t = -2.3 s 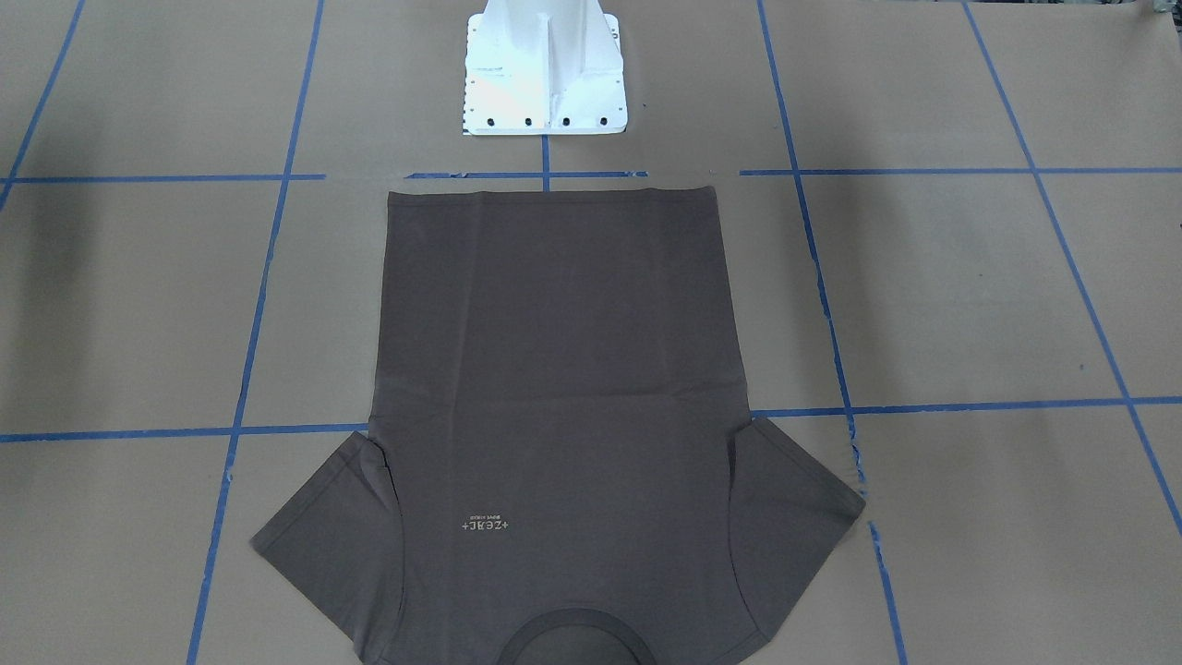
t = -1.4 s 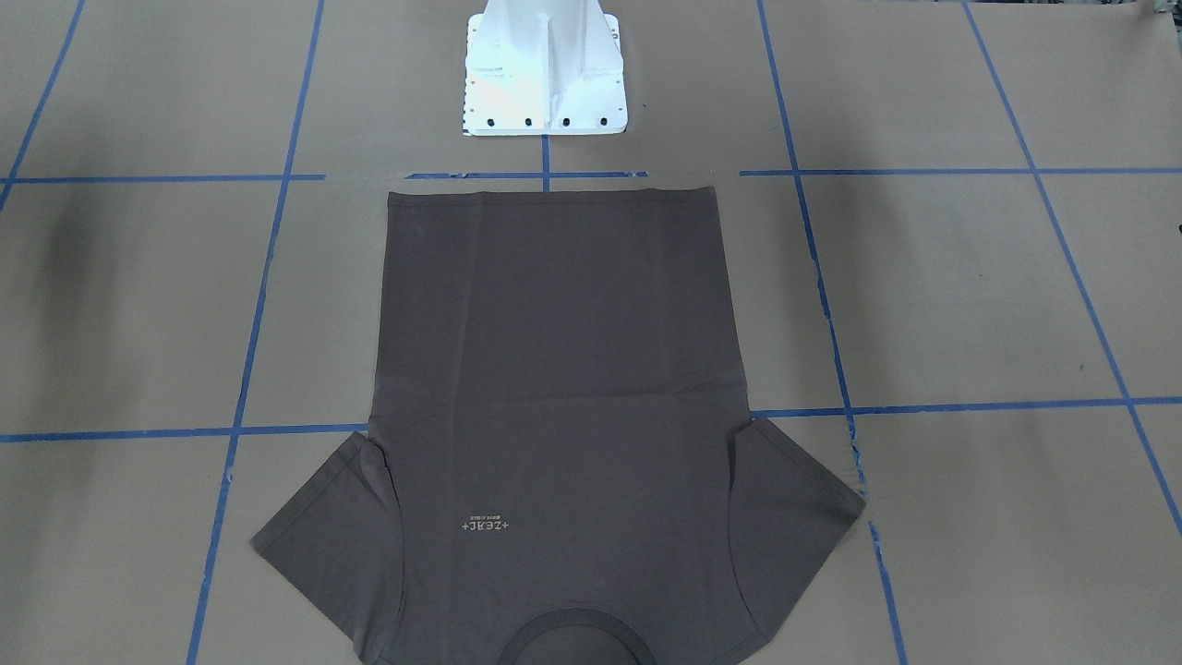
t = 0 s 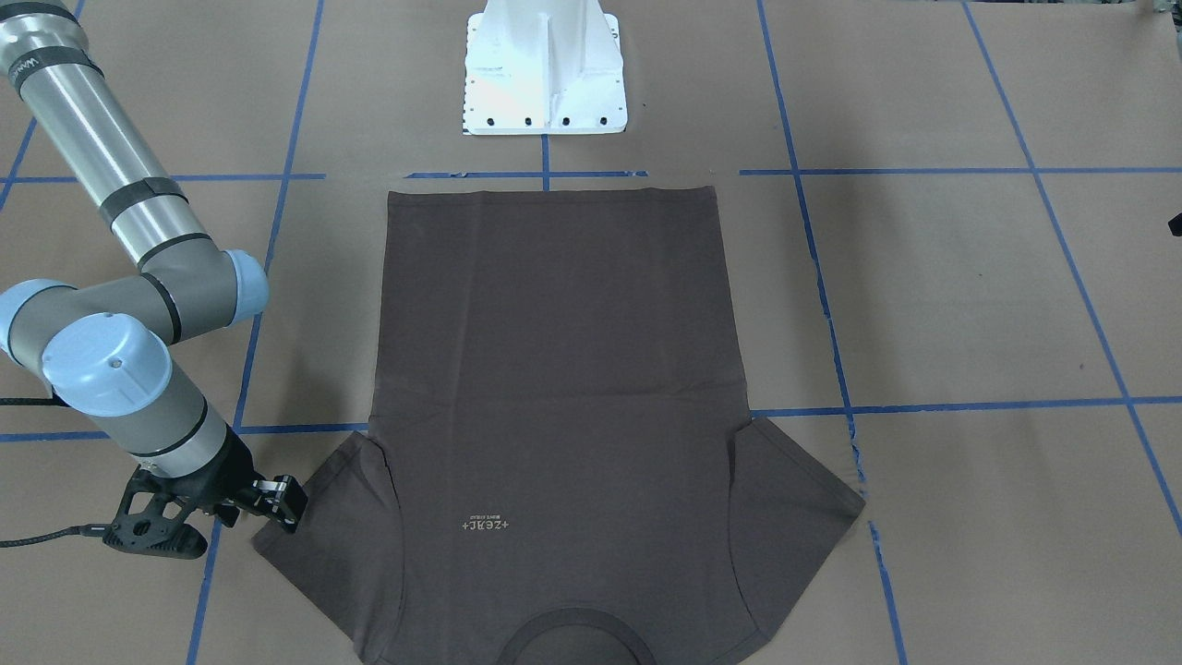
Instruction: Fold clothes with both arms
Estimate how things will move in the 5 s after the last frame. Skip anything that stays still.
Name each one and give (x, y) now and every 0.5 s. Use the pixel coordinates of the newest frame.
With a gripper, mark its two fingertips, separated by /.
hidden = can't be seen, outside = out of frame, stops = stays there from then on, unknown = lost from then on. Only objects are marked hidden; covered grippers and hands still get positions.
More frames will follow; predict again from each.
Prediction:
robot's left gripper: outside/(1170, 230) outside/(1169, 228) outside/(1170, 228) outside/(1171, 227) outside/(1168, 225) outside/(1169, 225) outside/(1166, 220) outside/(1161, 217) stops
robot's right gripper: (292, 531)/(236, 525) (281, 535)/(239, 530) (276, 534)/(248, 531) (283, 530)/(274, 529) (276, 532)/(262, 530) (276, 543)/(222, 531) (274, 550)/(233, 541) (275, 550)/(235, 541) (261, 547)/(259, 547) (314, 547)/(312, 546) (401, 520)/(399, 519)

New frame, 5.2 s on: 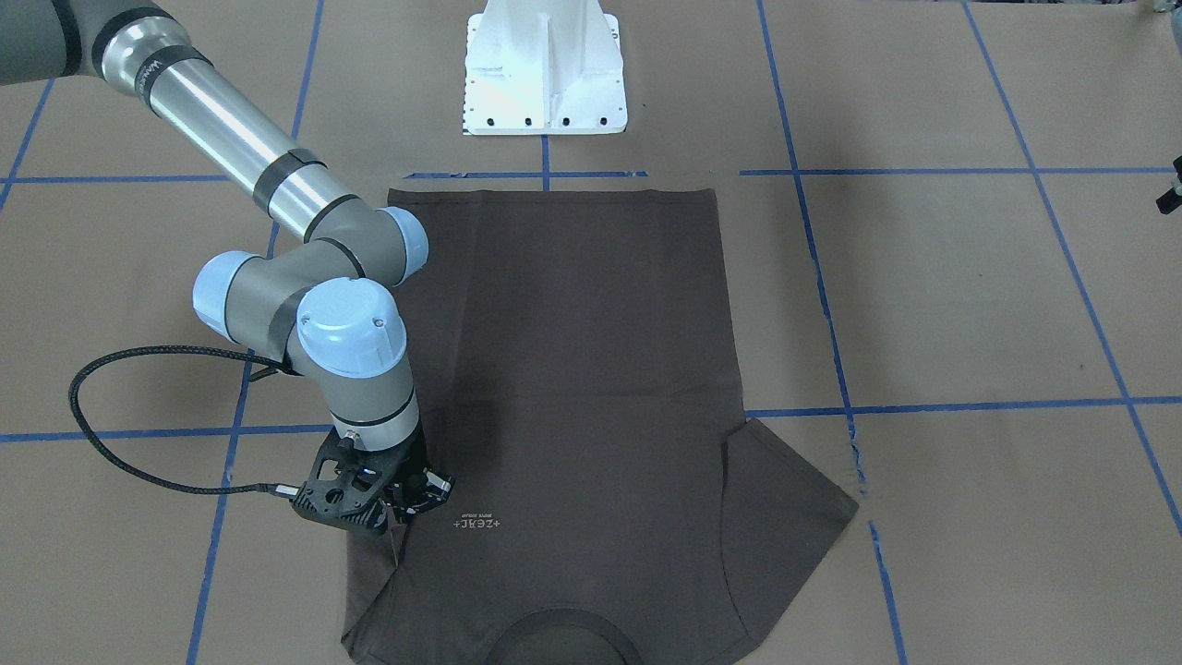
robot's left gripper: outside/(1158, 208) outside/(1158, 206) outside/(1156, 206) (1134, 273)/(1069, 252) (953, 359)/(889, 358) (892, 451)/(835, 462) (884, 495)/(837, 506) (871, 501)/(830, 510) stops
robot's right gripper: (407, 521)/(406, 520) (418, 541)/(416, 540) (420, 547)/(410, 544) (429, 515)/(364, 497) (358, 405)/(292, 397) (304, 334)/(241, 329) (296, 336)/(233, 330) (292, 346)/(228, 338) stops

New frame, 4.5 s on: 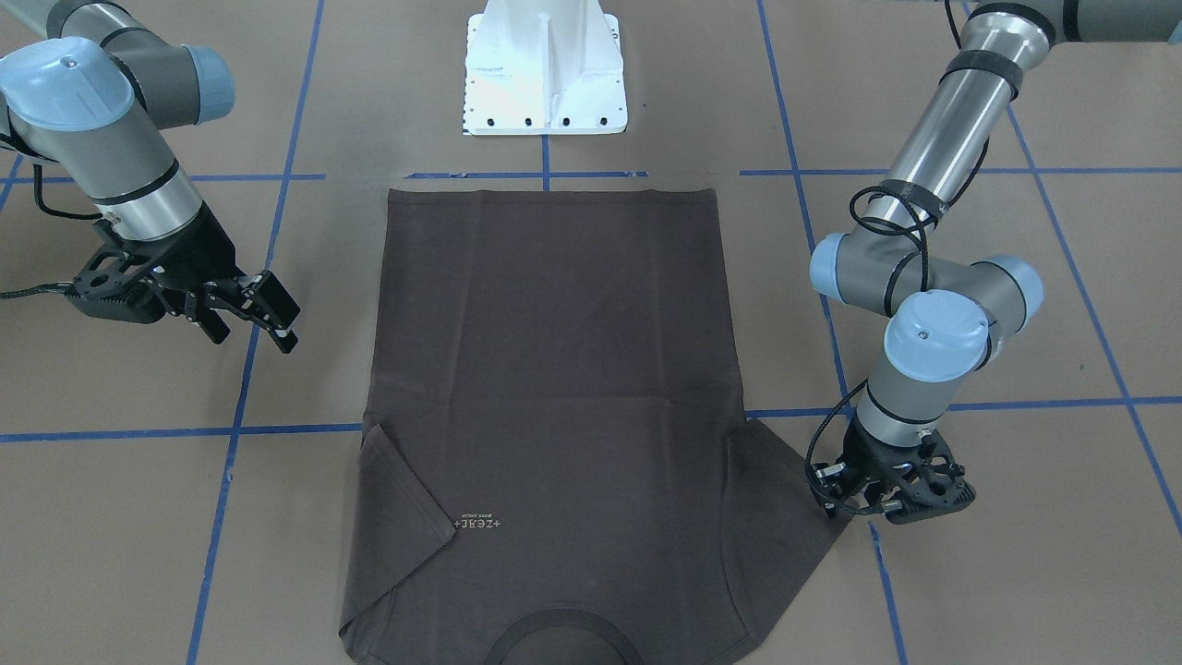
robot's left gripper: (869, 501)/(830, 510) (867, 502)/(830, 510) (865, 502)/(830, 510) (858, 505)/(836, 510) (830, 509)/(829, 510) (786, 496)/(784, 496) (727, 497)/(726, 498) (713, 511)/(712, 511) (714, 522)/(712, 523) (715, 506)/(681, 517) (714, 419)/(663, 426)
robot's right gripper: (289, 351)/(226, 342) (290, 352)/(227, 343) (291, 351)/(228, 343) (291, 351)/(228, 343) (291, 351)/(228, 343) (288, 351)/(225, 342) (284, 351)/(221, 342) (282, 352)/(220, 343) (284, 352)/(221, 343) (288, 347)/(225, 338) (342, 277)/(288, 266)

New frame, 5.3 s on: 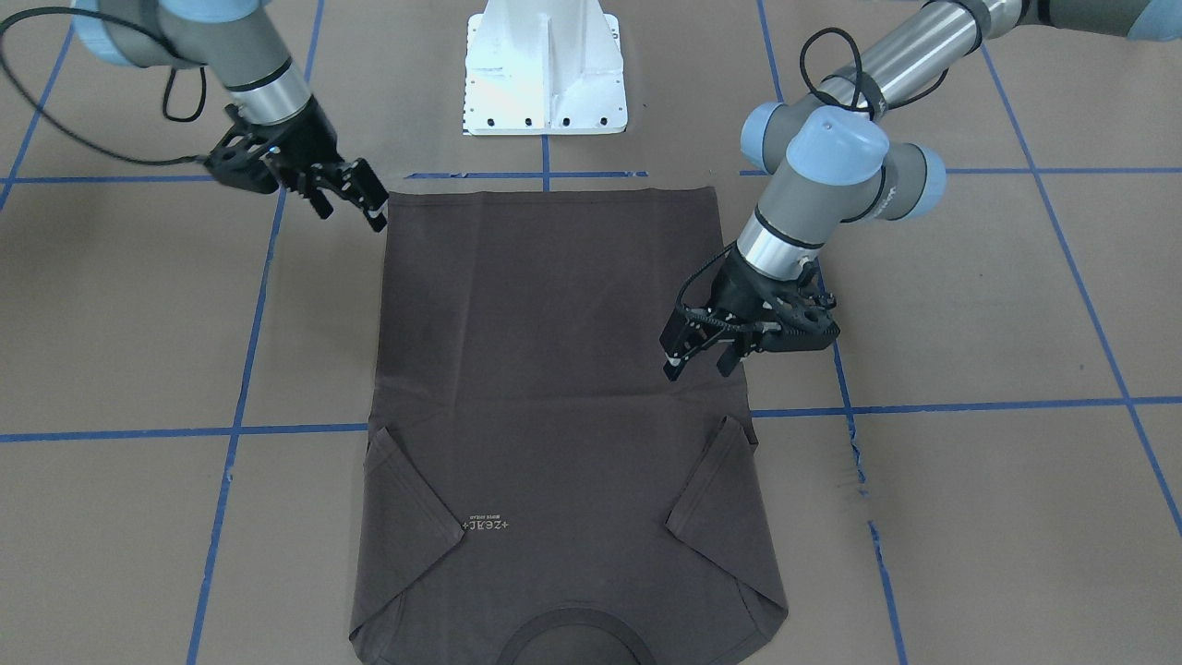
robot's left gripper: (720, 367)/(671, 370) (707, 345)/(660, 348) (703, 342)/(656, 345) (705, 342)/(658, 345) (704, 342)/(658, 345) (706, 342)/(659, 345) (708, 319)/(664, 322) (723, 220)/(686, 228) (725, 191)/(693, 202) (722, 191)/(693, 201) (715, 198)/(700, 203)
robot's right gripper: (387, 223)/(339, 211) (405, 201)/(367, 187) (407, 204)/(373, 189) (414, 204)/(383, 191) (412, 204)/(387, 194) (400, 199)/(400, 199) (405, 190)/(404, 190) stops

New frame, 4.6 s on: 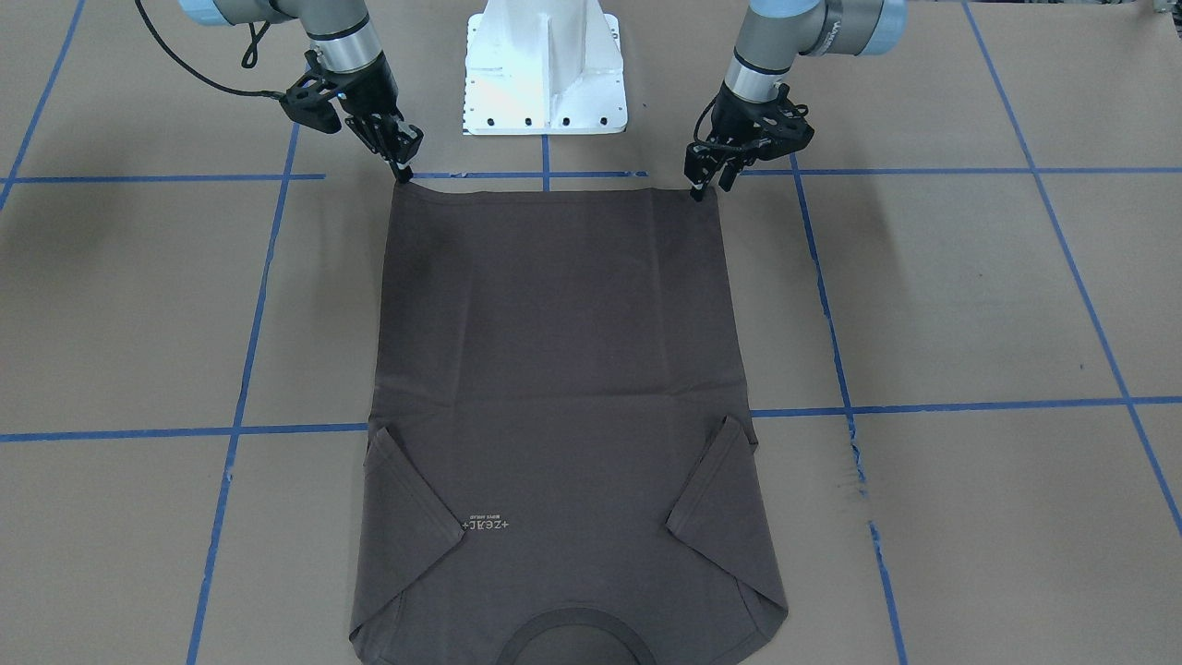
robot's left gripper: (721, 192)/(694, 201) (714, 198)/(700, 203) (701, 188)/(700, 188) (677, 126)/(676, 127) (665, 108)/(664, 108) (678, 196)/(677, 197) (734, 348)/(733, 348) (781, 428)/(780, 428) (774, 463)/(773, 463) (777, 473)/(761, 478) (782, 462)/(761, 466)
robot's right gripper: (407, 184)/(406, 184) (407, 184)/(406, 184) (406, 181)/(405, 181) (388, 128)/(387, 128) (392, 108)/(392, 108) (388, 218)/(388, 218) (367, 390)/(367, 390) (347, 482)/(347, 481) (364, 509)/(363, 509) (373, 523)/(369, 520) (392, 467)/(353, 439)

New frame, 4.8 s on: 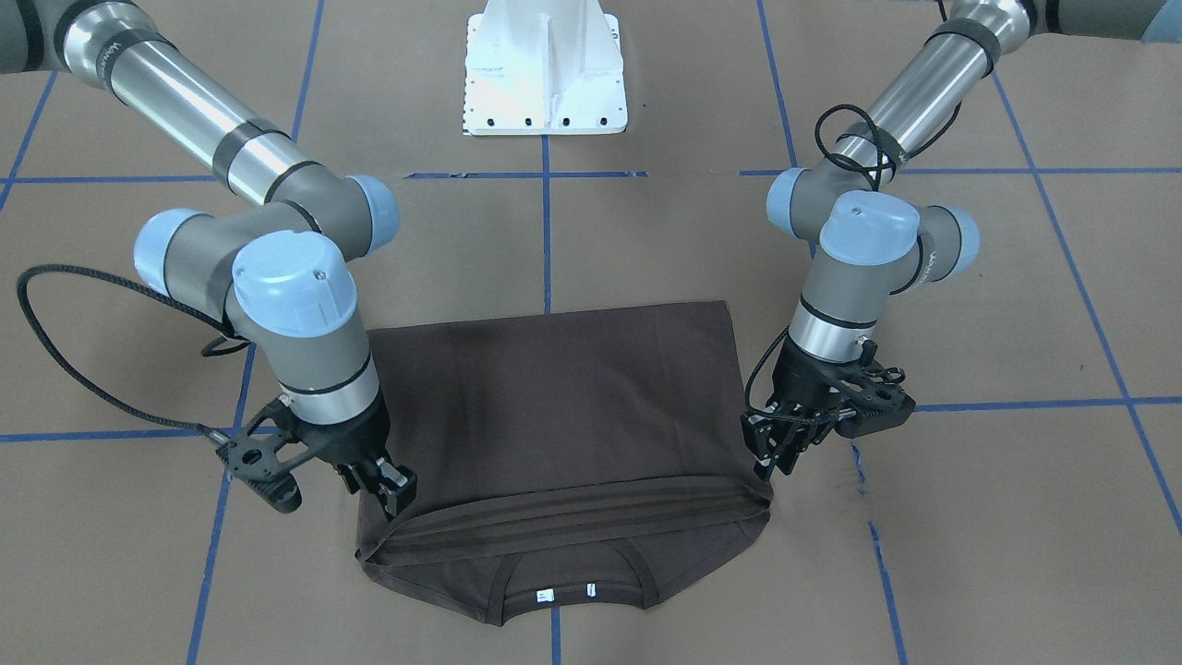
robot's left gripper: (782, 470)/(761, 476) (781, 455)/(761, 459) (779, 453)/(759, 457) (777, 452)/(757, 456) stops
robot's right gripper: (390, 519)/(362, 497) (383, 391)/(345, 366) (388, 347)/(355, 320) (385, 354)/(354, 328) (383, 350)/(363, 332) (382, 332)/(382, 332) (383, 335)/(381, 333) (392, 357)/(367, 336) (387, 361)/(363, 340) (380, 356)/(368, 346) (380, 344)/(380, 344)

